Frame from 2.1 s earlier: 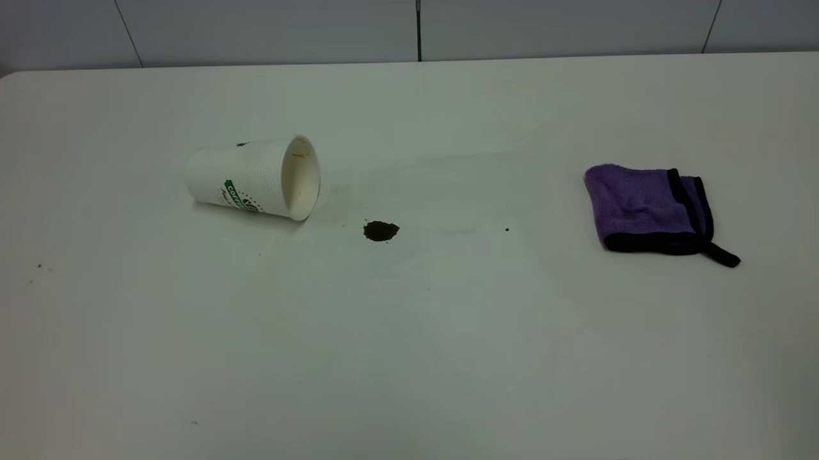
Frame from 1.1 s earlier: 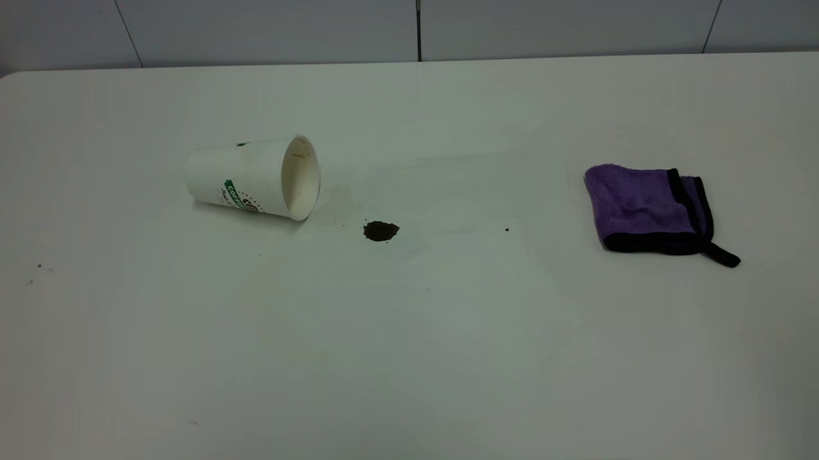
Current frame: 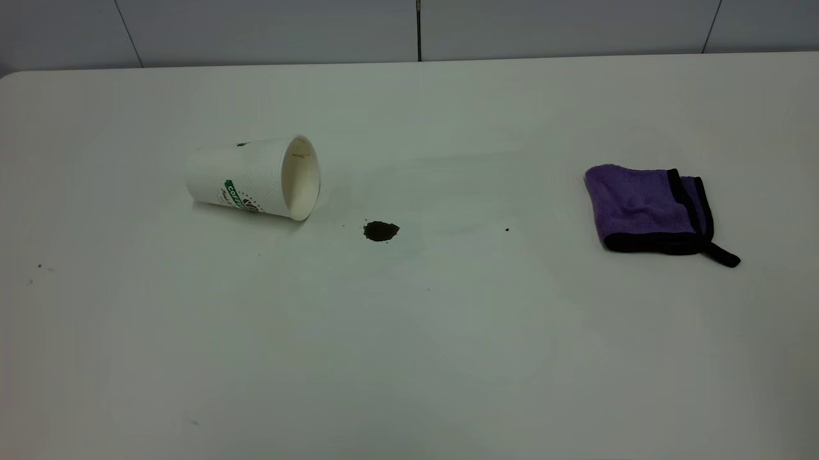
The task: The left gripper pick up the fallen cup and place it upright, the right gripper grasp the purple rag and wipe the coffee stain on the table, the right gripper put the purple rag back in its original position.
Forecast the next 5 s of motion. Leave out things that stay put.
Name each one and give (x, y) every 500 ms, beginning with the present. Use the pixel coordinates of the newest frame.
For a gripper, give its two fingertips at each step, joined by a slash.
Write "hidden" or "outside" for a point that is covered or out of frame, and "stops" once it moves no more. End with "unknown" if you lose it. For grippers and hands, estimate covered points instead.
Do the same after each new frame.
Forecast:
white paper cup: (255, 178) (255, 178) (255, 178) (255, 178) (255, 178) (253, 174) (252, 143) (285, 47) (274, 81) (277, 101) (279, 121)
robot's left gripper: outside outside outside (185, 3)/(258, 47) (241, 108)/(293, 150) (254, 134)/(294, 172) (243, 93)/(244, 95) outside (253, 64)/(253, 64) (258, 103)/(265, 103) (218, 36)/(266, 34)

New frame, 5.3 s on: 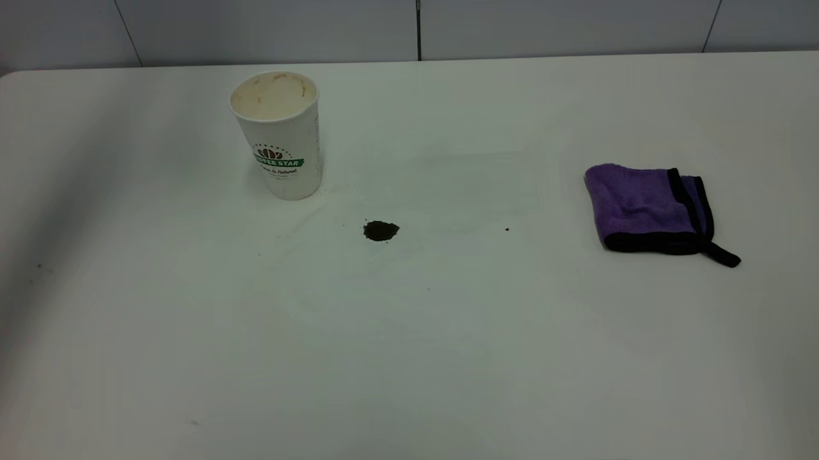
robot's right gripper: outside outside outside outside outside outside outside outside outside outside (695, 99)/(766, 83)

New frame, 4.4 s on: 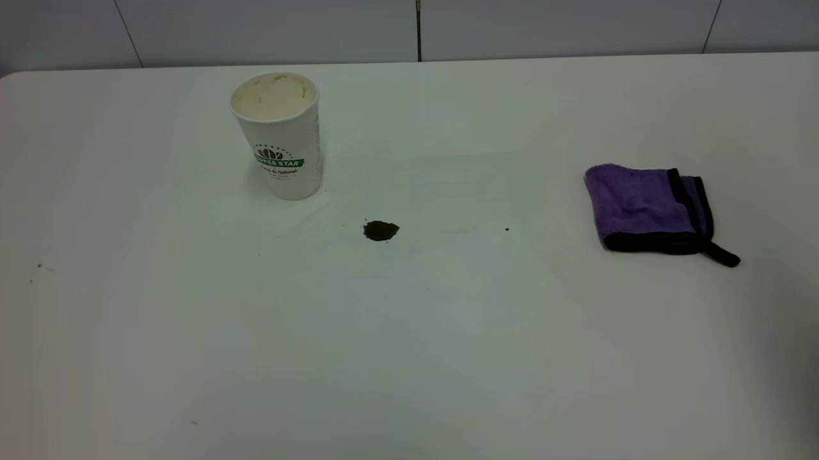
purple rag with black trim: (651, 211) (651, 211) (651, 211) (651, 211) (648, 211) (525, 177) (411, 187) (405, 229) (419, 216) (434, 206) (449, 207)
robot's right gripper: outside (737, 66)/(816, 50) (623, 160)/(681, 146) (608, 199)/(658, 188) (624, 198)/(628, 198) (515, 112)/(519, 111) (384, 165)/(388, 164) (373, 206)/(376, 204) (353, 210)/(356, 209) (421, 195)/(425, 194) (340, 227)/(344, 226)

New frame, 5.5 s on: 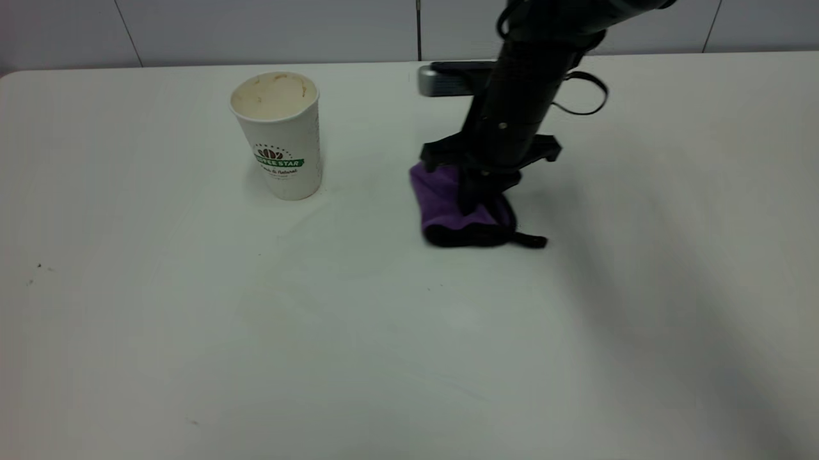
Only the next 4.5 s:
purple rag with black trim: (463, 208) (632, 180) (662, 180) stops
robot's right gripper: (454, 194)/(458, 194) (620, 169)/(625, 169) (664, 93)/(723, 86) outside outside outside outside outside outside outside

